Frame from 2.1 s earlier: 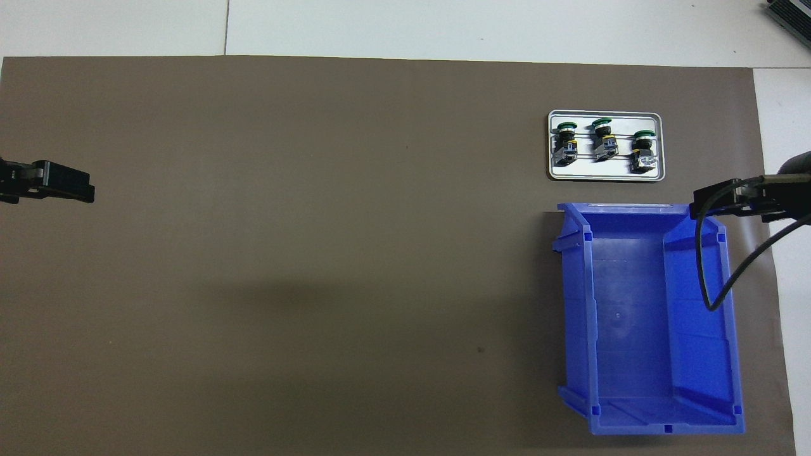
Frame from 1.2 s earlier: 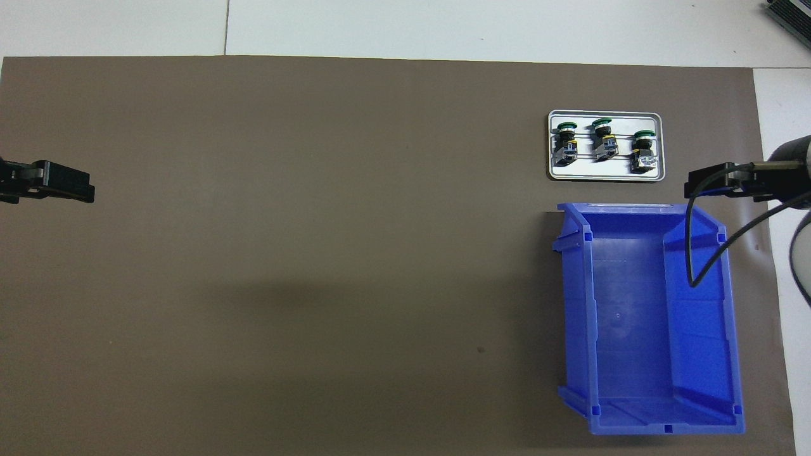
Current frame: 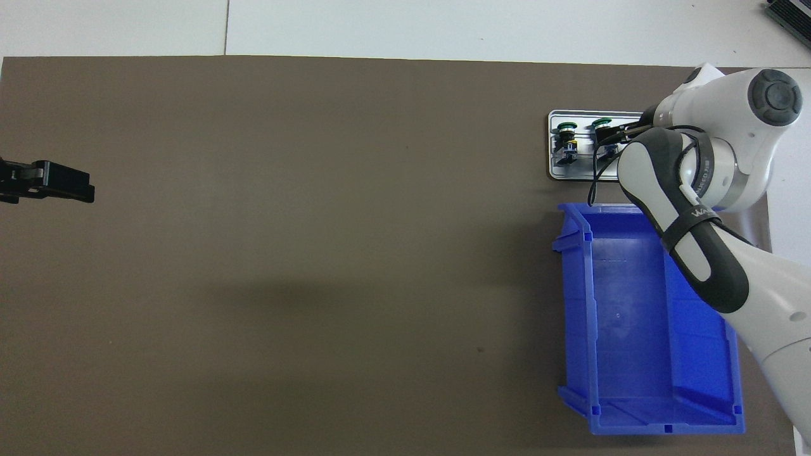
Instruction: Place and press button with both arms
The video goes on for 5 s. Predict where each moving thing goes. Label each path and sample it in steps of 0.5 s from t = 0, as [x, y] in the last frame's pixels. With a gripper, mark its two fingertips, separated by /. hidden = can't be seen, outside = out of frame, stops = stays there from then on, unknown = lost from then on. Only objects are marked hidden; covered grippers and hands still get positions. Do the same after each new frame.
green-capped push button: [604, 139] [604, 139] [605, 139] [606, 136] [603, 104] [525, 134] [429, 181] [373, 218] [364, 234] [364, 238] [362, 241]
robot's left gripper: [85, 192]/[13, 194] [85, 192]/[13, 194] [85, 192]/[13, 194] [85, 192]/[13, 194] [85, 192]/[13, 194] [85, 192]/[13, 194] [90, 192]/[18, 193] [95, 192]/[23, 192] [105, 189]/[34, 188] [139, 176]/[72, 169] [242, 200]/[188, 173]
robot's right gripper: [643, 133]/[601, 141] [629, 141]/[595, 148] [618, 144]/[593, 149] [613, 140]/[599, 142] [617, 116]/[601, 110] [514, 134]/[505, 118] [410, 190]/[407, 173] [356, 233]/[355, 217] [358, 246]/[357, 227] [374, 235]/[367, 187] [505, 191]/[478, 139]

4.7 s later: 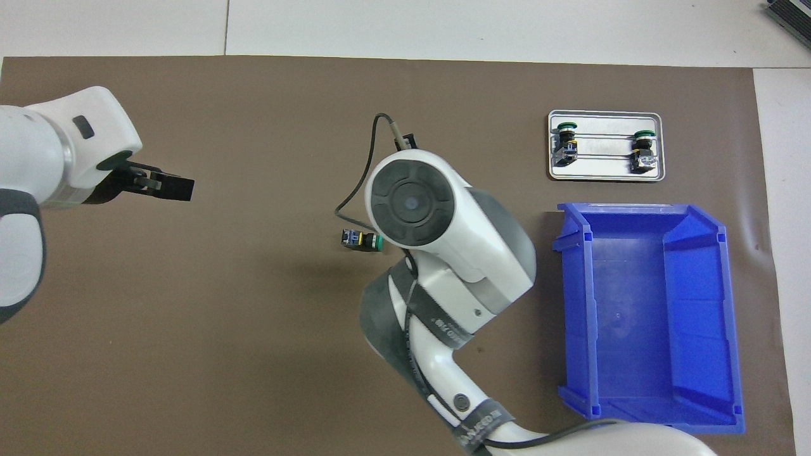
robot's left gripper: [182, 183]/[119, 167] [284, 215]/[238, 180] [345, 244]/[318, 198] [368, 268]/[350, 224] [386, 271]/[371, 231] [388, 267]/[373, 227] [391, 266]/[377, 226] [389, 266]/[377, 227] [387, 268]/[376, 229] [386, 265]/[379, 236] [385, 258]/[380, 240]
robot's right gripper: [428, 210]/[413, 158] [580, 183]/[541, 136] [716, 191]/[655, 160] [759, 204]/[690, 187] [759, 207]/[689, 198] [780, 209]/[711, 198] [781, 213]/[713, 202] [783, 216]/[713, 206] stops

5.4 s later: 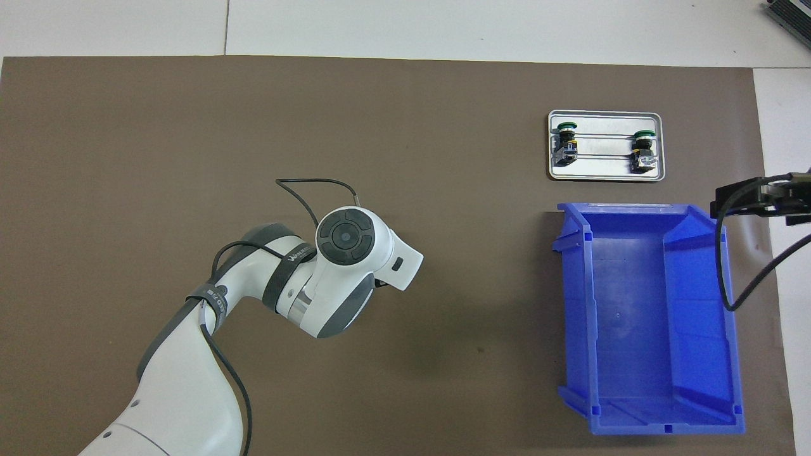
robot's left gripper: [384, 257]/[380, 241] [386, 266]/[377, 229] [380, 270]/[376, 228] [379, 266]/[375, 222] [367, 248]/[361, 204] [358, 237]/[350, 193] [366, 240]/[362, 196] [373, 245]/[377, 201] [369, 250]/[379, 207] [365, 255]/[378, 214] [365, 259]/[379, 217]

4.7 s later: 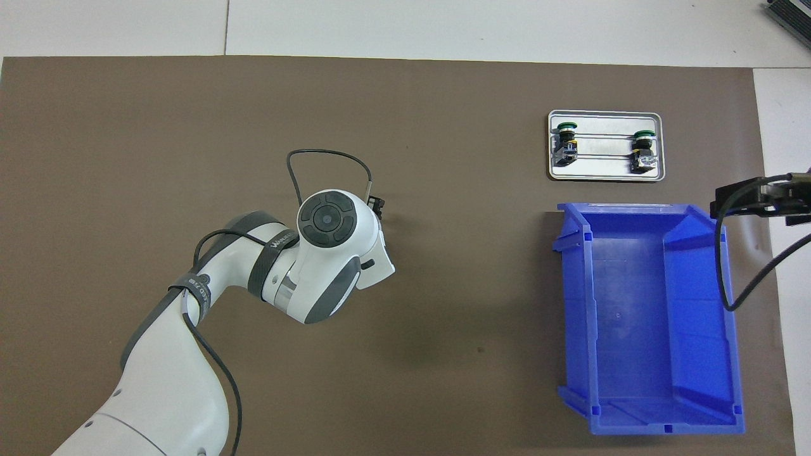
robot's left gripper: [364, 257]/[377, 217] [366, 259]/[380, 217] [371, 255]/[383, 222] [368, 251]/[381, 222] [367, 252]/[380, 225] [368, 248]/[378, 229] [368, 245]/[376, 231] [368, 245]/[375, 231] [368, 243]/[373, 228] [362, 244]/[365, 228] [359, 246]/[358, 230]

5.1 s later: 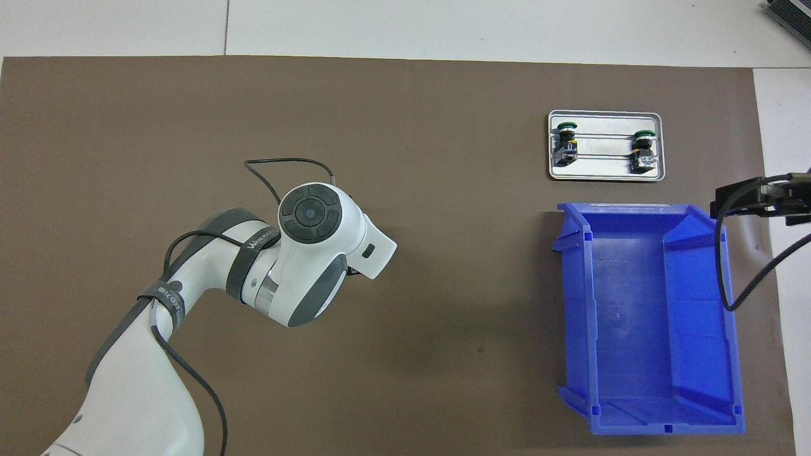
green-capped push button: hidden hidden hidden hidden hidden [405, 252] [395, 237] hidden [322, 233] [316, 233] [324, 246]
robot's left gripper: [359, 246]/[357, 229] [360, 244]/[354, 229] [358, 243]/[350, 228] [348, 239]/[341, 224] [409, 270]/[402, 254] [417, 259]/[409, 244] [405, 245]/[396, 230] [365, 247]/[359, 231] [324, 240]/[320, 224] [327, 242]/[323, 226] [333, 253]/[329, 236]

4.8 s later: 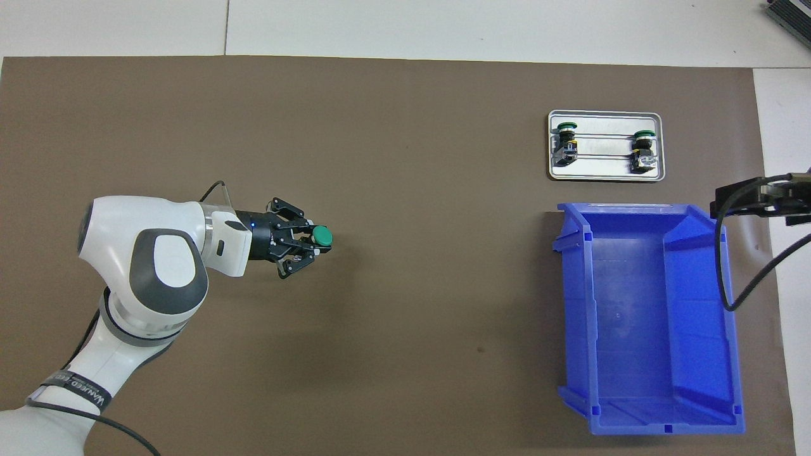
green-capped push button: [319, 237] [332, 261] [340, 291] [338, 303] [346, 317] [360, 318] [360, 314] [359, 313] [359, 318] [358, 319] [353, 323]
robot's left gripper: [327, 251]/[324, 235] [340, 265]/[336, 248] [347, 298]/[345, 281] [348, 312]/[347, 294] [354, 325]/[353, 308] [369, 323]/[367, 306] [370, 318]/[368, 301] [369, 318]/[366, 301] [369, 323]/[366, 306] [369, 323]/[366, 305] [365, 329]/[361, 303]

